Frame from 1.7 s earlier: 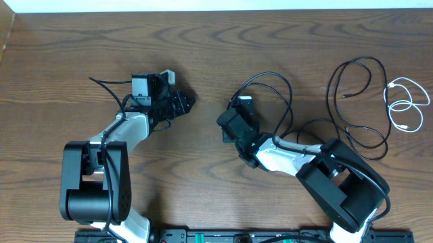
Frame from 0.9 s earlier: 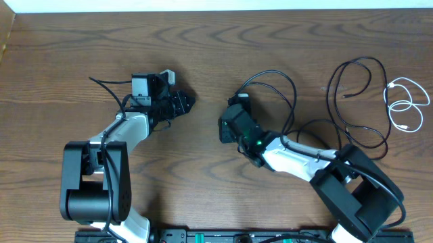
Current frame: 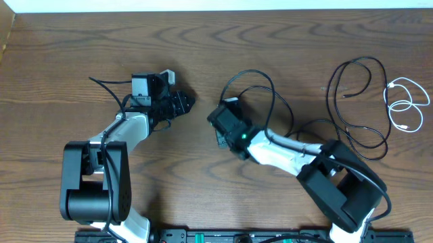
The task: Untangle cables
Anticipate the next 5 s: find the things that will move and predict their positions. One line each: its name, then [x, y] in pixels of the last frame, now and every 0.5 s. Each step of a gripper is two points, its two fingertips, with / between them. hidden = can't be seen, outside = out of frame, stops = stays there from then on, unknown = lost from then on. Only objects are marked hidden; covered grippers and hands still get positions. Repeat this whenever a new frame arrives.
black USB cable: [292, 129] [300, 125] [308, 120] [320, 118] [329, 122] [334, 125] [340, 126] [344, 127] [349, 127] stops
robot's right gripper: [229, 129]/[229, 129] [229, 127]/[229, 127] [255, 86]/[255, 86] [344, 81]/[344, 81] [376, 106]/[376, 106] [395, 113]/[395, 113] [401, 126]/[421, 139] [387, 118]/[417, 139] stops

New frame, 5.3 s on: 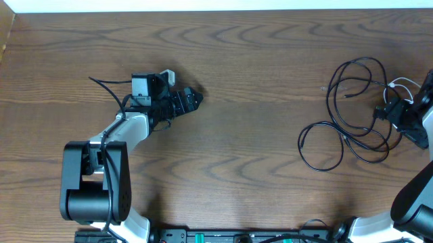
robot's right gripper: [387, 117]/[416, 139] [386, 117]/[416, 139] [387, 117]/[416, 139] [387, 117]/[416, 139] [389, 115]/[419, 137] [419, 96]/outside [395, 87]/outside [374, 85]/[412, 103] [363, 84]/[402, 100] [347, 84]/[386, 96] [342, 84]/[381, 95]

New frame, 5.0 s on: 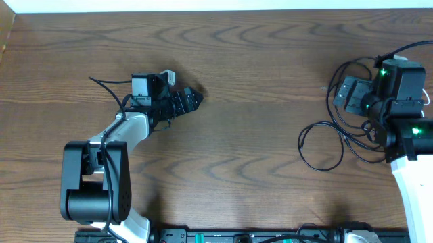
robot's right gripper: [342, 84]/[381, 95] [333, 85]/[373, 94] [331, 85]/[371, 93] [345, 86]/[388, 95] [358, 114]/[404, 124] [350, 154]/[395, 164] [350, 169]/[396, 179] [353, 172]/[396, 181] [346, 174]/[386, 182] [354, 140]/[394, 146] [340, 134]/[377, 140]

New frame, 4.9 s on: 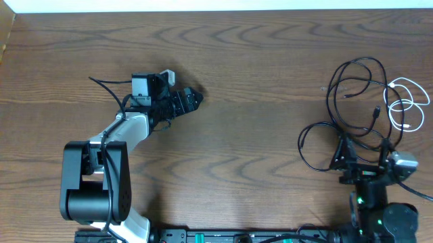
robot's left gripper: [179, 104]/[201, 97] [179, 104]/[201, 97] [179, 104]/[201, 97] [179, 104]/[201, 97] [179, 104]/[201, 97] [179, 104]/[201, 97] [179, 104]/[201, 97] [179, 105]/[201, 98] [180, 106]/[201, 99] [180, 106]/[201, 99] [169, 81]/[195, 77]
robot's right gripper: [343, 134]/[381, 139] [345, 125]/[382, 128] [329, 132]/[363, 137] [329, 132]/[363, 138] [331, 132]/[365, 138] [330, 132]/[364, 138] [330, 132]/[364, 138] [336, 132]/[370, 139] stops

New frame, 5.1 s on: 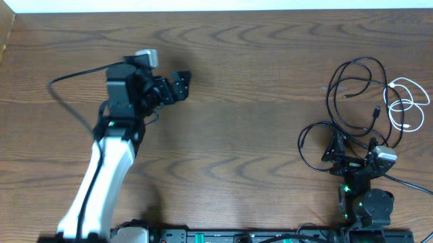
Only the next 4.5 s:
robot's left gripper: [159, 77]/[188, 73] [119, 92]/[154, 83] [131, 117]/[163, 111] [136, 138]/[166, 133] [138, 150]/[168, 145] [138, 156]/[168, 151] [135, 151]/[166, 146] [129, 141]/[162, 137] stops

